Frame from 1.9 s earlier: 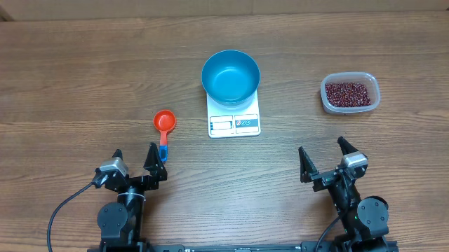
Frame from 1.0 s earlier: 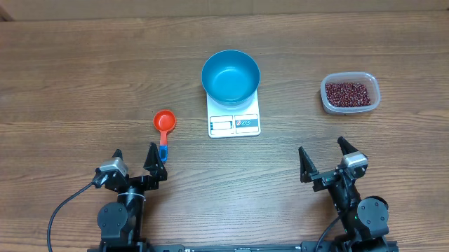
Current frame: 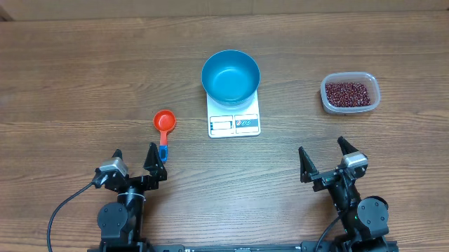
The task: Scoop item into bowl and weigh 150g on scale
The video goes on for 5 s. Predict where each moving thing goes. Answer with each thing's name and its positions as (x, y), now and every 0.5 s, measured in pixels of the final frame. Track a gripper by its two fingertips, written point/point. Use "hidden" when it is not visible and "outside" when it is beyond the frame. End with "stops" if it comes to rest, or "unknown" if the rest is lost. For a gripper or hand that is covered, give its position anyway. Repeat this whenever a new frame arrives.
robot's left gripper: (121, 150)/(154, 144) (121, 150)/(154, 144) (125, 150)/(158, 146) (105, 143)/(146, 139) (118, 126)/(155, 122) (137, 128)/(170, 125) (151, 133)/(182, 137) (148, 134)/(177, 137) (154, 136)/(175, 138) (155, 135)/(167, 135) (159, 134)/(165, 134)

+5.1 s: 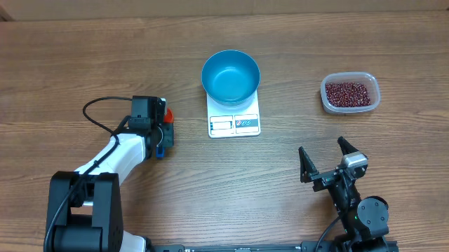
red scoop with blue handle: (162, 127) (163, 118) (166, 93) (191, 88) (199, 90) (215, 90) (232, 90) (239, 89) stops
robot's left gripper: (160, 133)/(165, 133) (164, 123)/(167, 122) (166, 98)/(170, 98) (191, 95)/(195, 95) (200, 98)/(204, 96) (216, 98)/(219, 96) (237, 96)/(240, 93) (243, 97)/(246, 94) stops
robot's right gripper: (302, 148)/(338, 138) (302, 148)/(338, 138) (302, 148)/(338, 138) (302, 148)/(338, 138) (304, 146)/(335, 141) (308, 143)/(326, 144) (306, 146)/(317, 142) (293, 151)/(308, 141) (256, 127)/(279, 119) (244, 111)/(261, 105) (244, 107)/(258, 102)

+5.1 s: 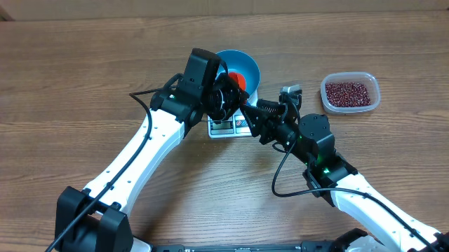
red scoop with blue handle: (240, 90) (239, 90) (239, 90) (239, 90) (241, 94) (264, 101) (291, 103) (299, 113) (297, 117) (297, 120) (297, 121)
robot's left gripper: (245, 99)/(247, 96) (244, 99)/(246, 95) (244, 98)/(246, 95) (243, 99)/(245, 95) (240, 103)/(261, 86) (234, 85)/(261, 86) (221, 96)/(250, 103) (208, 94)/(243, 102) stops
robot's right gripper: (244, 106)/(258, 102) (242, 103)/(254, 99) (243, 102)/(248, 101) (245, 103)/(245, 103) (246, 106)/(246, 106) (272, 112)/(272, 112) (301, 119)/(301, 119) (304, 126)/(304, 126) (303, 129)/(303, 129) (303, 132)/(303, 132) (303, 133)/(303, 133)

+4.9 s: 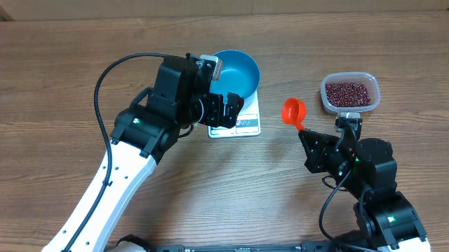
red scoop with blue handle: (297, 121) (298, 120) (299, 116) (315, 104) (342, 88) (369, 71) (368, 75) (367, 78) stops
robot's left gripper: (208, 94)/(242, 102) (208, 94)/(242, 102) (208, 94)/(242, 102) (208, 94)/(242, 102) (207, 94)/(242, 102) (207, 94)/(242, 102) (207, 94)/(242, 102) (215, 94)/(235, 99) (240, 117)/(240, 117) (237, 123)/(237, 123) (240, 123)/(240, 123)
robot's right gripper: (303, 133)/(303, 133) (303, 134)/(303, 134) (303, 132)/(303, 132) (319, 104)/(319, 104) (357, 78)/(357, 78) (367, 79)/(367, 79) (366, 83)/(366, 83) (366, 86)/(366, 86) stops

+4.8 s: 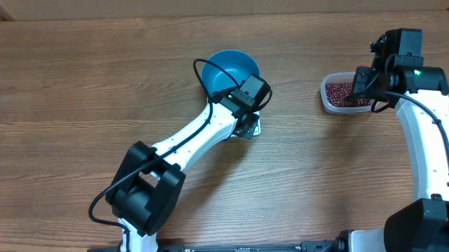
robot's left gripper: (238, 125)/(238, 125) (240, 122)/(240, 122) (239, 121)/(239, 121) (239, 123)/(239, 123) (239, 122)/(239, 122) (240, 121)/(240, 121) (239, 120)/(239, 120) (239, 121)/(239, 121) (238, 121)/(239, 121) (256, 95)/(256, 95) (245, 80)/(245, 80)

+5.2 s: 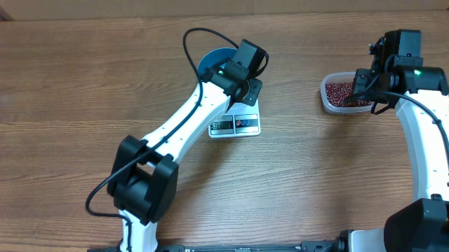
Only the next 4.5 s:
red scoop with blue handle: hidden hidden hidden hidden hidden hidden hidden hidden (378, 65) (373, 73)
robot's left gripper: (245, 88)/(245, 88) (249, 90)/(250, 90) (251, 89)/(251, 89) (246, 68)/(247, 68) (197, 87)/(198, 87) (203, 132)/(203, 132) (195, 128)/(228, 145) stops
robot's right gripper: (364, 89)/(364, 89) (364, 89)/(364, 89) (364, 89)/(364, 89) (363, 92)/(363, 92) (362, 92)/(362, 92) (362, 92)/(362, 92) (361, 94)/(361, 94) (361, 94)/(361, 94) (372, 79)/(372, 79) (371, 83)/(371, 83)

